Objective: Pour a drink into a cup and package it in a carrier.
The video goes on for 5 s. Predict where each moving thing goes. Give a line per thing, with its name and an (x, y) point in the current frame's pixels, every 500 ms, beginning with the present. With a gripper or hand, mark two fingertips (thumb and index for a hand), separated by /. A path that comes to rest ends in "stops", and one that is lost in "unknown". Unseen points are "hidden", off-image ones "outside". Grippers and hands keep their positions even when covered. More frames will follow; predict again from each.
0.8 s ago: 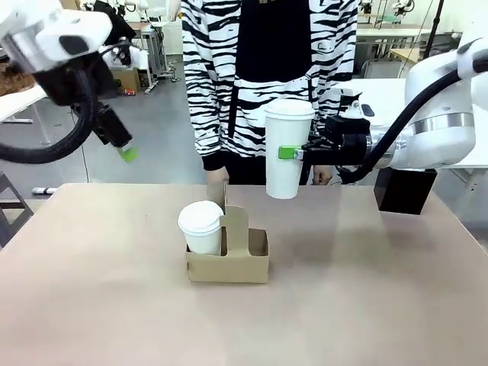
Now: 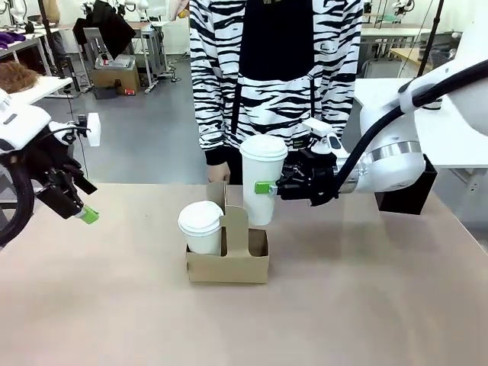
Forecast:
white lidded paper cup: (262, 180) (255, 202) (252, 214) (250, 228) (252, 235) stops
hand on the left: (228, 182)/(222, 190) (227, 181)/(221, 188) (227, 181)/(221, 188) (229, 181)/(222, 188) (229, 181)/(223, 188) (229, 180)/(223, 188) (228, 179)/(222, 188) (228, 179)/(222, 187) (227, 179)/(221, 186) (233, 149)/(228, 156) (234, 189)/(225, 196)
hand on the right: outside outside (317, 178)/(321, 184) (315, 180)/(319, 185) (313, 180)/(318, 185) (313, 179)/(318, 185) (313, 180)/(318, 185) (313, 182)/(318, 186) (312, 182)/(317, 187) (313, 182)/(317, 186) (307, 160)/(310, 165)
robot's right gripper: (244, 174)/(255, 188) (239, 195)/(252, 209) (236, 208)/(249, 222) (235, 224)/(249, 238) (237, 226)/(256, 244) (256, 214)/(271, 234) (313, 190)/(316, 209) (379, 178)/(358, 185) stops

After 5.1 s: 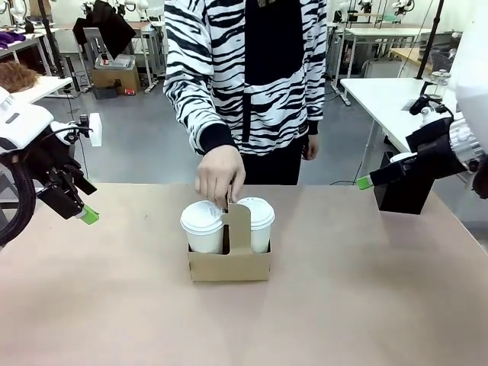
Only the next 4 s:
white lidded paper cup: (252, 236) (260, 192) (327, 115) (393, 92) (437, 91) hidden hidden hidden hidden
white lidded paper cup: (206, 236) (216, 188) (314, 119) (374, 91) (408, 91) (428, 94) (439, 96) stops
brown cardboard cup carrier: (229, 242) (237, 200) (319, 125) (381, 98) (421, 97) (442, 97) (452, 98) stops
hand on the left: (234, 201)/(223, 207) (251, 153)/(242, 158) (335, 85)/(328, 90) (394, 64)/(388, 68) (431, 64)/(433, 68) (448, 68)/(454, 70) (447, 75)/(453, 77) (426, 83)/(428, 91) (326, 145)/(332, 148)
hand on the right: (305, 155)/(308, 159) (300, 153)/(303, 158) (304, 137)/(307, 141) outside outside outside outside outside outside

